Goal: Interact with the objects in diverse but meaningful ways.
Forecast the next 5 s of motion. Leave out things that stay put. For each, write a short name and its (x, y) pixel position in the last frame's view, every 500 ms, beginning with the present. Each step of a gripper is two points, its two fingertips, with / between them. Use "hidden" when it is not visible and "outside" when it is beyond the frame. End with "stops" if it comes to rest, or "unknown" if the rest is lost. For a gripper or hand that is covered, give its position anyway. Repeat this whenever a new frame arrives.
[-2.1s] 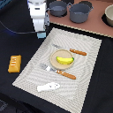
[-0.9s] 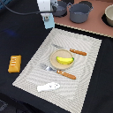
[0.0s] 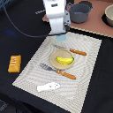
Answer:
light blue milk carton: (61, 34) (68, 38) (75, 37) (77, 32) (75, 33) (73, 36) stops
gripper: (59, 32)/(58, 26) (67, 37)/(66, 30) (73, 37)/(72, 30) (76, 31)/(75, 24) (73, 33)/(73, 26) (72, 35)/(72, 27) (74, 33)/(74, 23) (67, 31)/(68, 20) (56, 35)/(58, 24) (46, 40)/(50, 29) (38, 43)/(42, 32)

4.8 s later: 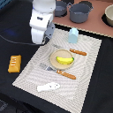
orange toy bread loaf: (15, 64) (15, 64) (15, 64) (15, 64) (15, 64) (15, 64) (14, 64) (13, 65) (12, 66) (14, 63) (24, 53)
gripper: (41, 42)/(45, 31) (32, 44)/(38, 33) (22, 45)/(33, 37) (13, 46)/(29, 41) (8, 53)/(25, 49) (8, 58)/(25, 53) (3, 62)/(20, 59) (3, 64)/(19, 61) (7, 65)/(17, 64) (8, 62)/(18, 61) (18, 51)/(29, 48)

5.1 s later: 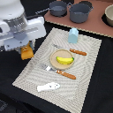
orange toy bread loaf: (26, 50) (40, 46) (42, 46) (44, 47) stops
gripper: (21, 50)/(31, 47) (34, 46)/(43, 42) (39, 45)/(46, 41) (36, 45)/(48, 39) (36, 40)/(50, 34) (35, 46)/(50, 40) (35, 54)/(51, 48) (35, 60)/(52, 53) (32, 68)/(45, 57) (28, 76)/(40, 62) (26, 83)/(40, 68)

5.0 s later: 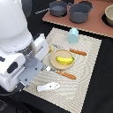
gripper: (26, 83)/(40, 68) (27, 88)/(42, 73) (30, 93)/(43, 77) (35, 91)/(46, 75) (39, 91)/(49, 74) (40, 94)/(50, 77) (43, 93)/(47, 76) (45, 93)/(46, 76) (46, 93)/(46, 76) (46, 91)/(46, 77) (46, 86)/(46, 82)

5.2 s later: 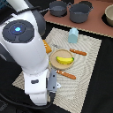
white toy fish: (49, 87) (49, 87) (52, 71) (59, 45) (64, 26) hidden hidden hidden hidden hidden (58, 7)
gripper: (46, 86)/(46, 82) (45, 86)/(46, 80) (47, 69)/(47, 64) (55, 43)/(55, 38) (65, 13)/(64, 9) outside outside outside outside outside (59, 1)/outside

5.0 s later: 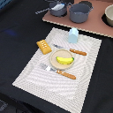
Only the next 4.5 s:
gripper: (59, 1)/outside (61, 2)/outside (59, 2)/outside (56, 5)/outside (54, 8)/(58, 1) (52, 10)/(57, 3) (49, 12)/(56, 5) (48, 12)/(56, 7) (47, 12)/(57, 8) (47, 13)/(57, 9)

